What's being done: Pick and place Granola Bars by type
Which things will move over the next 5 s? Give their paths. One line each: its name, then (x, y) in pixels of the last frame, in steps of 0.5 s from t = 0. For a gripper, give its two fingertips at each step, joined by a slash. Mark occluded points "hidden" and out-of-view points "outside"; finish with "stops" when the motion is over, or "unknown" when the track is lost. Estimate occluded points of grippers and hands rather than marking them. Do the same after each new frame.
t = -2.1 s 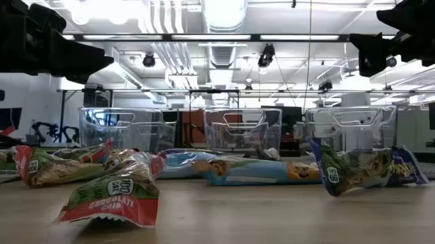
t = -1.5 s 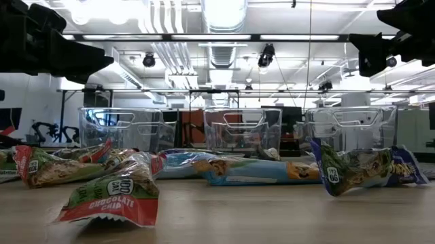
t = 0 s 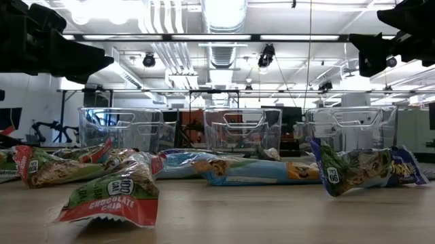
robot's right gripper: (374, 17)/(350, 37) (374, 17)/(350, 37) (374, 6)/(351, 31) (345, 16)/(337, 40) (344, 17)/(337, 41) (347, 15)/(339, 37) outside/(342, 19) (407, 40)/(402, 70) outside outside outside

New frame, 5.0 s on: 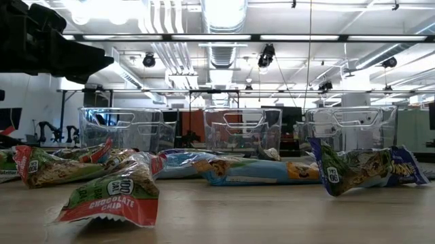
blue granola bar: hidden hidden (406, 49) (382, 66) (362, 98) (347, 153) stops
purple and green granola bar: (368, 168) (368, 168) (368, 168) (368, 168) (368, 168) (368, 168) (368, 168) (368, 168) (368, 169) (368, 169) (339, 124)
robot's right gripper: outside outside (412, 55)/(412, 62) (352, 58)/(356, 63) (347, 85)/(355, 89) (319, 67)/(328, 81) (394, 82)/(373, 98) (428, 130)/(367, 133) (434, 172)/(363, 160) (422, 173)/(392, 170) (375, 128)/(375, 128)

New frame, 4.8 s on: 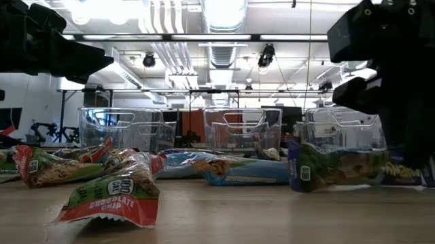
purple and green granola bar: (360, 168) (308, 58) (349, 73) (346, 102) (343, 131) (341, 148) stops
red and green granola bar: hidden (381, 161) (381, 161) (381, 161) (381, 161) (381, 161) (382, 162) (323, 114) (262, 123) (247, 151) (247, 152)
robot's right gripper: (406, 165)/(400, 165) (330, 62)/(330, 62) (364, 78)/(365, 78) (358, 107)/(368, 110) (380, 79)/(367, 89) (403, 137)/(369, 136) (413, 174)/(369, 168) (332, 132)/(330, 132) (230, 68)/(232, 71) (227, 88)/(238, 95) (213, 63)/(223, 71)

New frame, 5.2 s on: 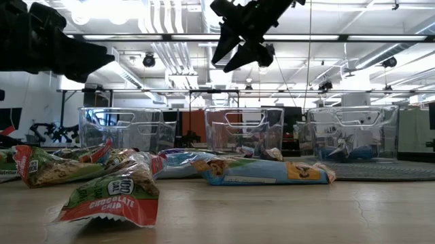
red and green granola bar: (114, 157) (114, 157) (114, 157) (114, 157) (114, 157) (114, 157) (114, 157) (114, 157) (114, 157) (113, 153) (127, 119)
robot's left gripper: (113, 61)/(106, 54) (109, 26)/(100, 5) (110, 30)/(102, 8) (103, 69)/(105, 54) (116, 77)/(119, 64) (73, 82)/(71, 68) (75, 123)/(75, 123) (100, 137)/(102, 140) (99, 155)/(103, 161) (99, 160)/(101, 162) (113, 111)/(116, 112)
robot's right gripper: (214, 64)/(223, 72) (213, 63)/(223, 72) (208, 56)/(218, 66) (206, 48)/(217, 60) (208, 50)/(219, 61) (222, 64)/(232, 72) (227, 76)/(235, 80) (228, 78)/(236, 81) (229, 77)/(236, 80) (229, 76)/(237, 80) (219, 57)/(227, 63)

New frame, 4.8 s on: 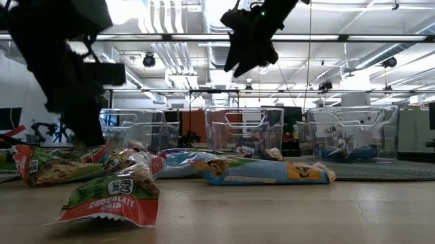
red and green granola bar: (111, 147) (149, 76) (173, 48) (189, 49) (196, 50) (197, 48) (200, 41) (202, 40) (204, 45) (222, 67) (240, 97)
robot's left gripper: (102, 145)/(104, 146) (158, 54)/(161, 51) (167, 54)/(169, 52) (192, 52)/(193, 50) (187, 59)/(189, 58) (192, 50)/(194, 49) (195, 44)/(197, 43) (196, 44)/(198, 43) (196, 46)/(198, 44) (186, 54)/(193, 51) (175, 68)/(182, 65)
robot's right gripper: (225, 72)/(233, 76) (218, 41)/(224, 50) (214, 11)/(218, 32) (204, 16)/(210, 42) (217, 34)/(227, 55) (218, 28)/(224, 52) (214, 28)/(219, 52) (210, 26)/(214, 45) (211, 31)/(214, 45) (212, 39)/(213, 43) (233, 75)/(234, 75)

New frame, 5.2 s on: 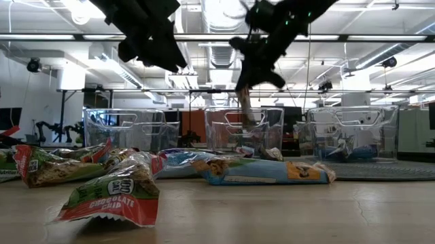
red and green granola bar: (245, 108) (251, 133) (256, 152) stops
robot's left gripper: (175, 70)/(182, 66) (146, 91)/(152, 89) (103, 98)/(99, 97) (72, 123)/(57, 119) (67, 144)/(51, 145) (71, 146)/(54, 148) (97, 125)/(90, 123) (100, 122)/(94, 119) (80, 123)/(61, 120) (83, 140)/(59, 143) (77, 157)/(52, 162)
robot's right gripper: (236, 91)/(236, 92) (228, 98)/(236, 105) (221, 84)/(229, 93) (222, 87)/(230, 95) (223, 89)/(231, 97) (222, 89)/(231, 97) (222, 89)/(231, 97) (223, 90)/(233, 98) (225, 93)/(234, 100) (229, 100)/(239, 108) (229, 101)/(239, 108)

